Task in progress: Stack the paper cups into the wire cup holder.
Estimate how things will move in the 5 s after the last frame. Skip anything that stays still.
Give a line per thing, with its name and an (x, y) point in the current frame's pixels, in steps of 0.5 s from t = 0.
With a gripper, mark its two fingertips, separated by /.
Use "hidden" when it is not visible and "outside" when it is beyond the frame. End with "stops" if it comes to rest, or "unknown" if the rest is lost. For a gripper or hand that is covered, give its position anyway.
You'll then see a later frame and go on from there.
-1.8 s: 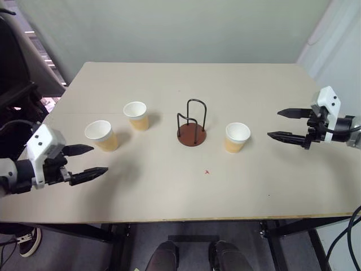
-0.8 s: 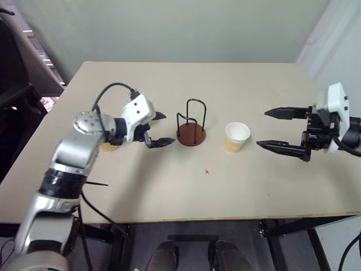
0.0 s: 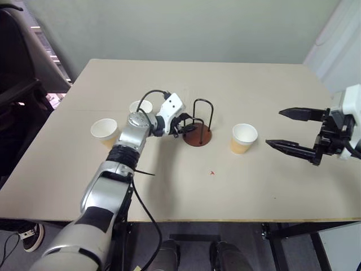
wire cup holder with brown base: (197, 125) (207, 146) (216, 157) (220, 161) (218, 162) (217, 163) (214, 163) (212, 162) (211, 162) stops
yellow and white paper cup: (243, 138) (248, 139) (245, 139) (246, 140) (245, 140) (244, 140) (243, 136) (233, 135) (221, 149) (214, 158) (213, 159)
yellow and white paper cup: (107, 134) (111, 134) (113, 135) (111, 135) (109, 136) (106, 137) (104, 137) hidden hidden (96, 139) (98, 138)
yellow and white paper cup: (142, 114) (146, 115) (147, 116) (146, 116) (144, 116) (140, 116) (138, 116) (136, 116) (135, 116) (133, 117) (132, 117)
left gripper: (190, 116)/(197, 127) (205, 141)/(206, 143) (214, 155)/(215, 158) (212, 171)/(214, 175) (182, 139)/(190, 151) (155, 111)/(166, 130) (154, 127)/(158, 154) (156, 132)/(158, 158) (150, 130)/(153, 155) (114, 128)/(120, 151) (103, 138)/(107, 151)
right gripper: (279, 112)/(265, 141) (281, 114)/(267, 142) (278, 115)/(264, 143) (276, 114)/(263, 142) (258, 124)/(250, 151) (243, 137)/(240, 161) (240, 137)/(236, 143) (235, 137)/(229, 145) (232, 138)/(230, 155) (254, 107)/(250, 137) (259, 95)/(252, 129)

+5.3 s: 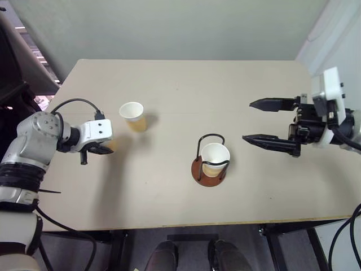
wire cup holder with brown base: (210, 162) (214, 162) (214, 162) (218, 163) (218, 163) (218, 163) (220, 164) stops
yellow and white paper cup: (215, 159) (218, 159) (219, 159) (222, 160) (221, 161) (221, 161) (223, 161) stops
yellow and white paper cup: (100, 138) (169, 102) (217, 123) (222, 135) (222, 157) (222, 157) (224, 157) stops
yellow and white paper cup: (133, 116) (141, 116) (139, 116) (143, 116) (145, 116) (147, 115) (157, 111) (167, 108) (206, 93) (221, 127) (227, 147)
left gripper: (112, 148)/(114, 152) (164, 105)/(175, 121) (210, 125)/(213, 142) (219, 133)/(213, 150) (214, 133)/(194, 152) (153, 102)/(157, 118) (160, 104)/(164, 117) (168, 107)/(171, 117) (202, 97)/(206, 109) (215, 130)/(215, 142) (225, 137)/(210, 155)
right gripper: (249, 104)/(242, 137) (262, 103)/(258, 143) (278, 108)/(266, 148) (279, 112)/(265, 150) (278, 113)/(264, 150) (271, 111)/(259, 149) (271, 111)/(259, 148) (271, 112)/(258, 148) (277, 112)/(263, 148) (296, 119)/(277, 155) (301, 119)/(281, 156)

